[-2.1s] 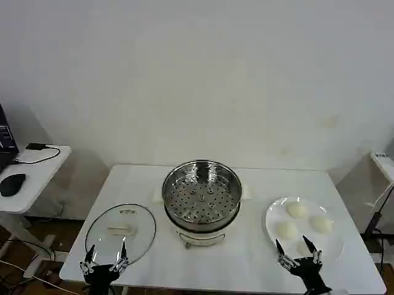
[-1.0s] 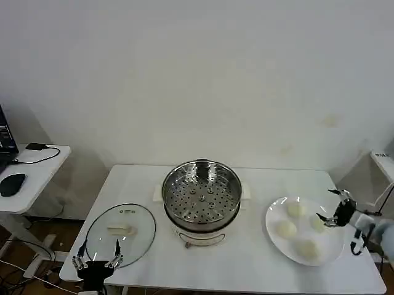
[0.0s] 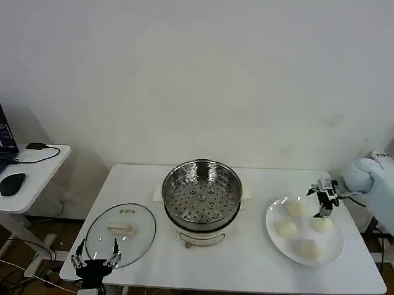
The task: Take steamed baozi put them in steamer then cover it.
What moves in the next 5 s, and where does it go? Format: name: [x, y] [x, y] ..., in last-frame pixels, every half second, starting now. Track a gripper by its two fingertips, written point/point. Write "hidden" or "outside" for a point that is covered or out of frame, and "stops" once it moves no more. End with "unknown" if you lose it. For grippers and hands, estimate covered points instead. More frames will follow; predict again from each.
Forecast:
white baozi: [296, 209] [296, 209] [296, 209] [297, 206] [297, 191] [270, 173] [227, 159] [202, 167] [198, 175] [200, 176] [201, 177]
robot's left gripper: [89, 236]/[116, 235] [88, 236]/[115, 236] [88, 236]/[116, 235] [89, 236]/[117, 235] [89, 234]/[117, 234] [87, 233]/[114, 233] [85, 234]/[112, 233] stops
robot's right gripper: [309, 217]/[304, 198] [301, 219]/[295, 202] [298, 219]/[293, 203] [299, 215]/[294, 200] [299, 195]/[293, 180] [265, 166]/[258, 150] [221, 171]/[210, 157] [203, 178]/[189, 168] [205, 182]/[191, 174] [208, 184]/[191, 175] [208, 172]/[191, 161]

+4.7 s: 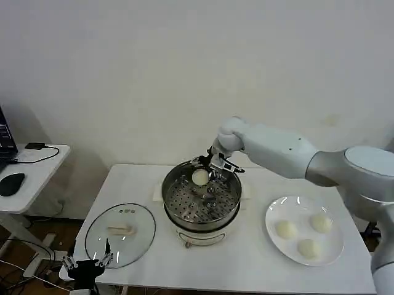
white baozi: [286, 229] [286, 229] [286, 229] [286, 229] [286, 229] [286, 229] [285, 229] [271, 203] [258, 177] [227, 179] [193, 188]
robot's left gripper: [79, 237]/[108, 235] [85, 235]/[112, 234] [101, 233]/[127, 236] [105, 234]/[131, 237] [105, 233]/[130, 237] [105, 234]/[131, 238] [105, 234]/[131, 238] [105, 233]/[131, 236] [104, 231]/[129, 234] [98, 228]/[124, 231] [96, 227]/[123, 230]
robot's right gripper: [208, 181]/[191, 172] [222, 166]/[206, 153] [273, 195]/[262, 177] [290, 229]/[283, 209] [296, 239]/[291, 219] [290, 241]/[286, 221] [286, 239]/[283, 223] [283, 220]/[280, 204] [251, 181]/[249, 164] [201, 182]/[199, 166] [179, 199]/[178, 184]

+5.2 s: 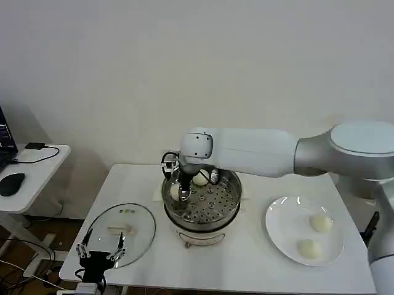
white baozi: [309, 248] [309, 248] [309, 248] [309, 248] [309, 248] [309, 248] [309, 248] [309, 248] [309, 248] [310, 243] [311, 230]
robot's left gripper: [96, 226]/[123, 229] [97, 225]/[124, 228] [98, 225]/[124, 228] [100, 223]/[126, 227] [108, 227]/[134, 231] [111, 232]/[135, 237] stops
robot's right gripper: [177, 201]/[177, 186] [177, 204]/[177, 187] [181, 199]/[181, 180] [224, 189]/[221, 168] [288, 209]/[282, 188] [326, 247]/[317, 225] [329, 260]/[319, 238] [315, 262]/[307, 240] [313, 261]/[306, 241] [312, 259]/[306, 243] [313, 245]/[308, 228]

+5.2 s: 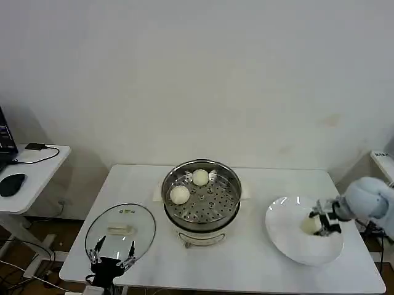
white baozi: [311, 226] [267, 196] [224, 167] [206, 189] [203, 207] [204, 213] stops
robot's left gripper: [109, 233]/[134, 238] [108, 232]/[133, 236] [103, 231]/[128, 235] [101, 233]/[127, 236] [101, 233]/[127, 236] [101, 233]/[127, 236] [102, 232]/[128, 236] [104, 229]/[129, 233] [109, 228]/[133, 233] [111, 229]/[135, 234] [110, 232]/[134, 237]
robot's right gripper: [308, 228]/[305, 212] [273, 177]/[270, 162] [220, 177]/[212, 163] [209, 204]/[196, 193] [209, 216]/[194, 208] [211, 223]/[196, 215] [214, 216]/[194, 206] [220, 188]/[205, 172] [275, 189]/[266, 170] [317, 219]/[311, 199] [324, 236]/[319, 216]

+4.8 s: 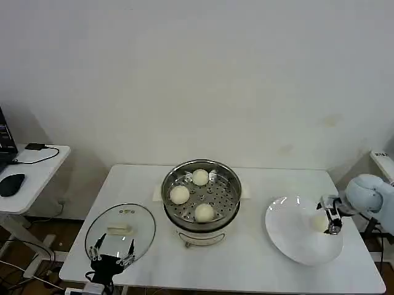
white baozi: [321, 223] [321, 223] [321, 223] [320, 221] [316, 211] [295, 185] [252, 177] [223, 179] [219, 183] [219, 187] [218, 188]
robot's left gripper: [110, 231]/[134, 236] [110, 232]/[134, 237] [109, 232]/[134, 237] [109, 232]/[133, 237] [108, 230]/[133, 235] [100, 219]/[126, 222] [100, 218]/[126, 221] [100, 214]/[126, 217] [98, 213]/[124, 216] stops
robot's right gripper: [322, 234]/[317, 214] [325, 235]/[322, 215] [324, 234]/[320, 215] [321, 231]/[319, 217] [320, 219]/[318, 205] [293, 191]/[292, 176] [247, 180]/[247, 164] [220, 189]/[220, 174] [218, 192]/[219, 177] [217, 195]/[218, 181] [219, 199]/[219, 180]

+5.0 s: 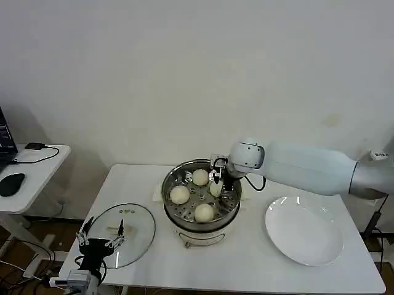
glass lid with cream handle: [121, 235] [121, 235] [121, 235] [121, 235] [121, 235] [121, 235] [121, 235] [121, 235] [120, 235] [117, 232] [111, 228]
robot's left gripper: [96, 214]/[122, 217] [96, 214]/[122, 217] [95, 220]/[120, 221] [95, 224]/[121, 227] [87, 219]/[111, 226] [102, 221]/[113, 234] [118, 223]/[121, 236] [121, 216]/[122, 228] [123, 217]/[123, 217] [122, 218]/[122, 218] [115, 213]/[115, 213]
robot's right gripper: [219, 199]/[219, 180] [216, 185]/[218, 165] [216, 167]/[221, 146] [216, 145]/[232, 125] [269, 154]/[294, 145] [317, 185]/[345, 182] [330, 198]/[359, 198] [331, 205]/[360, 204] [329, 209]/[358, 208] [327, 209]/[356, 208] [326, 208]/[354, 207]

